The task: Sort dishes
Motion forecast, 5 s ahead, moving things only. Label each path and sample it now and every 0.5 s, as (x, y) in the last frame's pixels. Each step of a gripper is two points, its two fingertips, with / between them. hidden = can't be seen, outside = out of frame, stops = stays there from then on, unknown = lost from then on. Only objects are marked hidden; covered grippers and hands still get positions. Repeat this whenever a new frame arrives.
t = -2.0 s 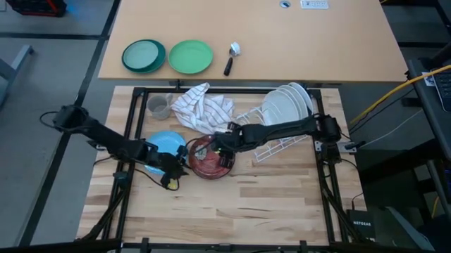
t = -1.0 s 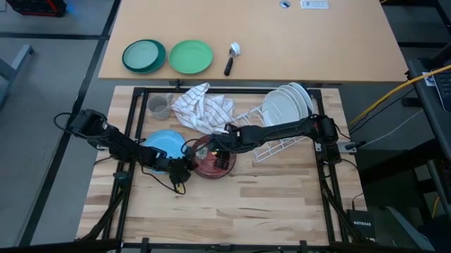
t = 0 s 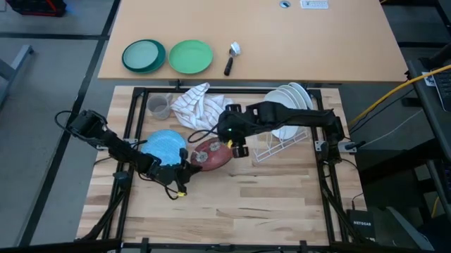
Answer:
red patterned plate: (212, 154) (210, 147) (211, 140) (217, 140) (229, 136) (252, 124) (266, 118) (259, 113) (255, 113) (251, 113) (250, 116)
white wire dish rack: (274, 128) (274, 128) (274, 128) (274, 128) (274, 128) (274, 128) (274, 128) (273, 128) (268, 125) (263, 122) (261, 122)
white plate: (280, 115) (280, 115) (280, 115) (280, 115) (280, 115) (280, 115) (280, 115) (279, 115) (274, 114) (270, 114) (268, 113)
white plate: (291, 110) (291, 110) (291, 110) (291, 110) (291, 110) (291, 110) (291, 110) (290, 110) (286, 110) (282, 111) (280, 111)
white plate: (299, 105) (299, 105) (299, 105) (299, 105) (299, 105) (299, 105) (299, 105) (298, 105) (294, 106) (290, 107) (288, 108)
robot's left gripper: (203, 168)/(203, 168) (205, 166)/(205, 166) (204, 155)/(204, 155) (200, 154)/(200, 154) (214, 149)/(214, 149) (246, 131)/(246, 131) (258, 120)/(258, 120) (253, 114)/(253, 114) (250, 109)/(250, 109) (249, 112)/(249, 112) (249, 116)/(249, 116)
robot's right gripper: (226, 139)/(225, 131) (236, 149)/(234, 142) (234, 150)/(236, 142) (244, 138)/(247, 130) (267, 104)/(270, 96) (291, 77)/(295, 69) (291, 82)/(295, 73) (285, 91)/(288, 82) (284, 92)/(287, 83) (279, 95)/(281, 87) (277, 98)/(279, 89)

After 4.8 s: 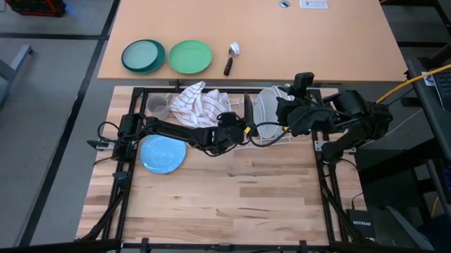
robot's left gripper: (248, 115)/(248, 115) (250, 117)/(252, 117) (251, 113)/(255, 113) (250, 106)/(254, 107) (232, 124)/(236, 128) (203, 156)/(206, 161) (182, 162)/(186, 166) (181, 164)/(184, 168) (177, 163)/(182, 169) (172, 162)/(178, 168) (173, 162)/(176, 165)
robot's right gripper: (277, 97)/(279, 88) (277, 98)/(279, 89) (276, 99)/(278, 90) (277, 99)/(278, 90) (274, 106)/(275, 97) (273, 117)/(273, 108) (303, 121)/(304, 112) (290, 143)/(291, 136) (288, 150)/(288, 142) (285, 150)/(285, 143) (284, 147)/(285, 140)

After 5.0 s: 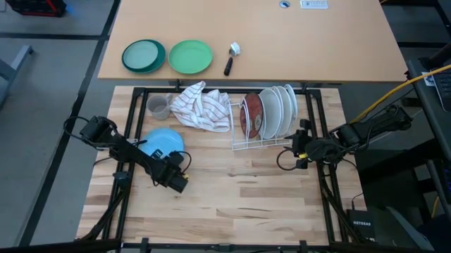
light blue plate: (161, 148) (163, 150) (168, 155) (169, 155) (170, 155) (178, 162) (190, 173) (201, 181) (202, 182) stops
robot's left gripper: (173, 162)/(176, 165) (180, 164)/(180, 165) (189, 169)/(189, 169) (190, 168)/(190, 168) (174, 155)/(174, 155) (183, 168)/(183, 168) (202, 179)/(202, 179) (218, 185)/(218, 185) (199, 174)/(199, 174) (176, 166)/(176, 166) (181, 175)/(181, 175)
robot's right gripper: (284, 147)/(285, 140) (284, 147)/(285, 140) (283, 147)/(284, 139) (269, 161)/(269, 153) (253, 173)/(253, 166) (242, 180)/(244, 173) (237, 180)/(239, 175) (232, 181)/(235, 176) stops

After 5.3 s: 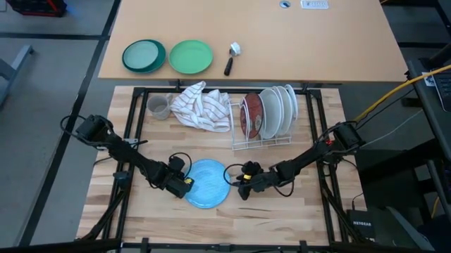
light blue plate: (206, 183) (207, 185) (208, 186) (209, 187) (207, 184) (205, 166) (229, 125) (239, 115) (244, 115) (238, 119) (230, 126)
robot's left gripper: (183, 176)/(183, 176) (184, 177)/(184, 177) (187, 179)/(187, 179) (189, 179)/(189, 179) (181, 176)/(181, 176) (169, 178)/(169, 178) (180, 187)/(180, 187) (193, 187)/(193, 187) (200, 183)/(200, 183) (201, 184)/(201, 184) (203, 185)/(203, 185)
robot's right gripper: (233, 183)/(236, 179) (225, 186)/(228, 182) (221, 183)/(224, 179) (221, 179)/(223, 177) (218, 175)/(219, 174) (218, 161)/(218, 161) (243, 122)/(244, 122) (268, 105)/(269, 105) (261, 109)/(261, 109) (247, 114)/(247, 114) (237, 121)/(238, 120)

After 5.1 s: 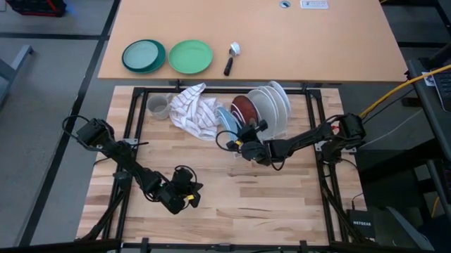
robot's left gripper: (203, 185)/(203, 185) (203, 186)/(203, 186) (203, 186)/(203, 186) (203, 186)/(203, 186) (203, 175)/(203, 175) (180, 132)/(180, 132) (161, 122)/(161, 122) (174, 138)/(174, 138) (175, 137)/(175, 137) (168, 130)/(168, 130) (170, 133)/(170, 133)
robot's right gripper: (237, 121)/(238, 121) (233, 125)/(235, 123) (229, 131)/(233, 127) (230, 129)/(233, 125) (236, 123)/(239, 117) (275, 113)/(278, 107) (278, 127)/(280, 122) (278, 134)/(280, 129) stops

